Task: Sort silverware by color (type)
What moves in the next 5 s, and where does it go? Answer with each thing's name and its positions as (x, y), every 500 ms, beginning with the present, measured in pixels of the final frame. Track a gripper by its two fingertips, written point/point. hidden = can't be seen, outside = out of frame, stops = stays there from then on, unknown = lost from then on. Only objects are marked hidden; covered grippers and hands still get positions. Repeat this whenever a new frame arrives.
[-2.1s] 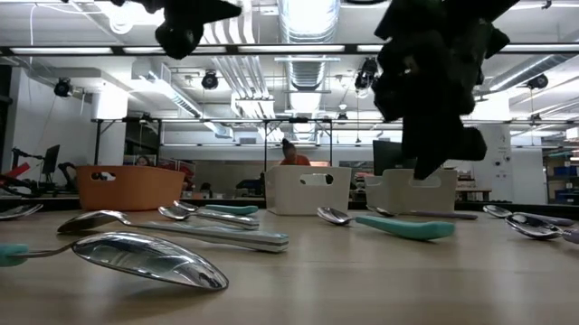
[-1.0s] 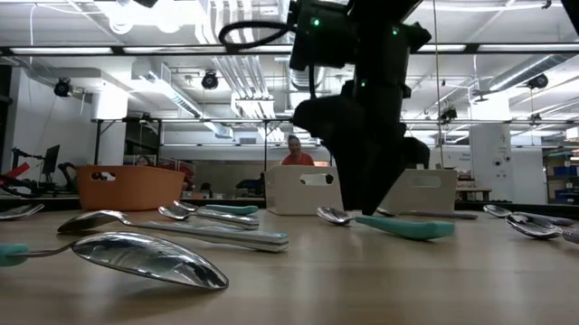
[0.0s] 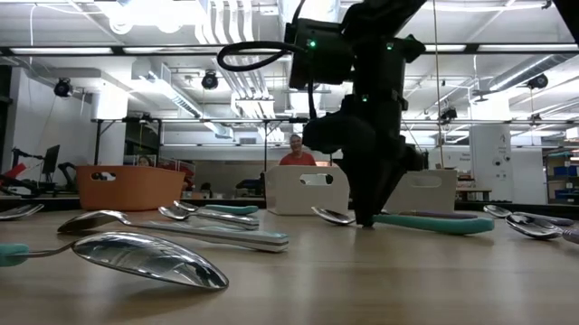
teal-handled spoon: (405, 221) (378, 129) (395, 141) (412, 153) (414, 162) (406, 160) (408, 172) (409, 172) (407, 176) stops
robot's left gripper: outside outside (228, 54)/(229, 56) (227, 71)/(230, 73) (226, 71)/(229, 73) (225, 70)/(229, 72) (225, 80)/(229, 81) stops
robot's right gripper: (371, 229)/(372, 229) (346, 134)/(347, 135) (362, 134)/(363, 135) (395, 158)/(395, 159) (400, 168)/(401, 168) (390, 163)/(391, 163) (398, 178)/(398, 178) (400, 179)/(401, 179) (392, 179)/(392, 179) stops

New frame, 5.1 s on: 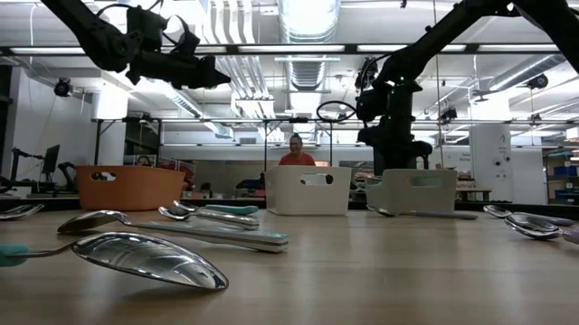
robot's left gripper: (225, 81)/(229, 81) (235, 75)/(237, 72) (237, 73)/(239, 70) (237, 73)/(239, 70) (237, 73)/(239, 70) (237, 73)/(239, 70) (237, 75)/(239, 71) (237, 79)/(239, 76) (249, 80)/(249, 74) (258, 73)/(257, 63) (188, 128)/(192, 118)
robot's right gripper: (394, 179)/(395, 180) (397, 179)/(399, 179) (398, 179)/(400, 179) (397, 179)/(399, 179) (395, 179)/(397, 179) (395, 179)/(397, 179) (394, 179)/(397, 179) (390, 165)/(394, 166) (352, 138)/(354, 139) (350, 108)/(351, 109) (344, 74)/(345, 75)

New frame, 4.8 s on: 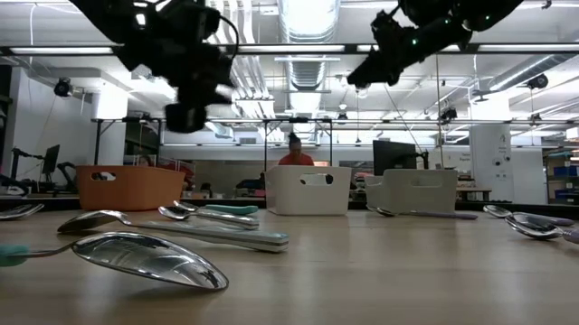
gray-handled spoon: (11, 214) (11, 214) (11, 214) (11, 214) (11, 214) (11, 214) (15, 215) (40, 200) (134, 121) (229, 71) (258, 67)
robot's left gripper: (226, 105)/(229, 94) (146, 150)/(151, 142) (51, 168)/(59, 165) outside outside outside outside outside (134, 126)/(134, 126) (251, 47)/(251, 47) (265, 64)/(265, 64)
robot's right gripper: (346, 81)/(347, 83) (345, 78)/(346, 79) (345, 82)/(346, 83) (345, 82)/(346, 83) (345, 81)/(346, 82) (345, 81)/(346, 82) (345, 81)/(346, 82) (345, 81)/(346, 82) (345, 83)/(345, 84) (338, 93)/(339, 93) (325, 80)/(325, 83)

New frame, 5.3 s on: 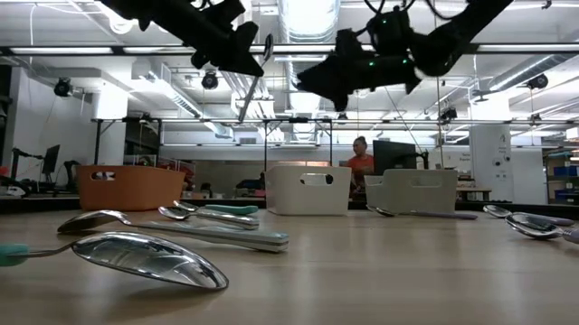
gray-handled spoon: (256, 79) (255, 88) (256, 96) (260, 96) (263, 99) (289, 105) (298, 106) (283, 99) (275, 96) (272, 98) (269, 94)
robot's left gripper: (259, 74)/(259, 74) (256, 79)/(256, 79) (260, 92)/(260, 92) (263, 90)/(263, 90) (262, 91)/(264, 91) (258, 84)/(262, 84) (263, 83)/(263, 80) (274, 108)/(275, 102) (279, 113)/(279, 112) (274, 115)/(274, 115) (267, 109)/(268, 109)
robot's right gripper: (296, 79)/(297, 85) (273, 58)/(274, 66) (268, 67)/(272, 73) (268, 73)/(271, 77) (270, 76)/(270, 76) (288, 83)/(288, 83) (301, 80)/(301, 80) (278, 76)/(278, 76) (274, 70)/(274, 70) (278, 77)/(281, 81) (270, 92)/(275, 96)

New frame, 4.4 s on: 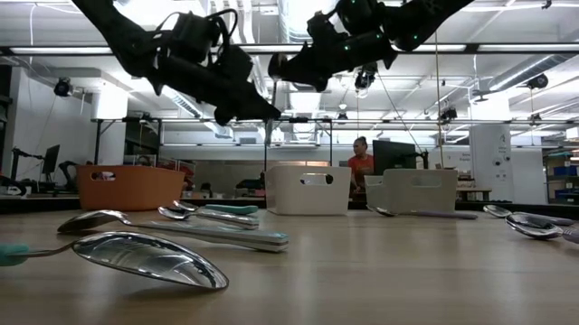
gray-handled spoon: (273, 98) (270, 95) (266, 92) (271, 98) (279, 105) (299, 113) (337, 120) (369, 125) (341, 128) (313, 110) (294, 96)
robot's left gripper: (276, 116)/(276, 116) (267, 109)/(268, 109) (268, 109)/(268, 108) (268, 107)/(269, 107) (264, 106)/(270, 104) (255, 96)/(262, 95) (247, 93)/(253, 94) (232, 89)/(239, 92) (231, 91)/(237, 93) (226, 94)/(233, 96) (235, 79)/(241, 80)
robot's right gripper: (275, 73)/(276, 76) (275, 90)/(281, 95) (262, 83)/(267, 87) (261, 84)/(263, 85) (268, 95)/(268, 95) (282, 108)/(282, 108) (321, 118)/(321, 118) (360, 126)/(361, 126) (333, 129)/(333, 129) (296, 105)/(296, 105) (294, 88)/(294, 88)

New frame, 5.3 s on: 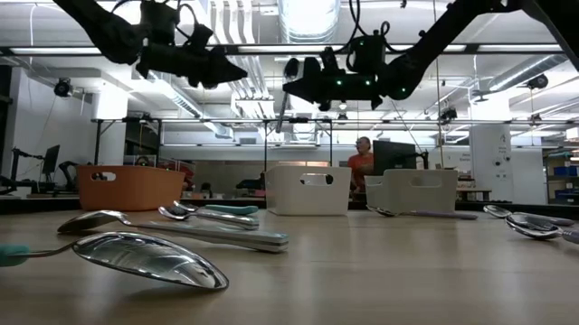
gray-handled spoon: (285, 96) (274, 87) (266, 76) (263, 81) (256, 77) (248, 73) (246, 75) (247, 80) (250, 81) (252, 79) (253, 78)
robot's left gripper: (242, 77)/(247, 75) (262, 87)/(265, 82) (272, 92)/(274, 86) (271, 95)/(271, 95) (262, 88)/(262, 87) (256, 80)/(256, 80) (247, 93)/(247, 93) (249, 93)/(249, 92) (253, 98)/(253, 97) (256, 93)/(256, 93) (256, 93)/(256, 92)
robot's right gripper: (282, 87)/(282, 87) (272, 79)/(272, 79) (264, 66)/(264, 66) (263, 71)/(264, 72) (273, 70)/(277, 79) (286, 88)/(289, 94) (280, 79)/(283, 85) (274, 55)/(276, 62) (272, 43)/(274, 51) (271, 43)/(273, 51) (264, 51)/(265, 56)

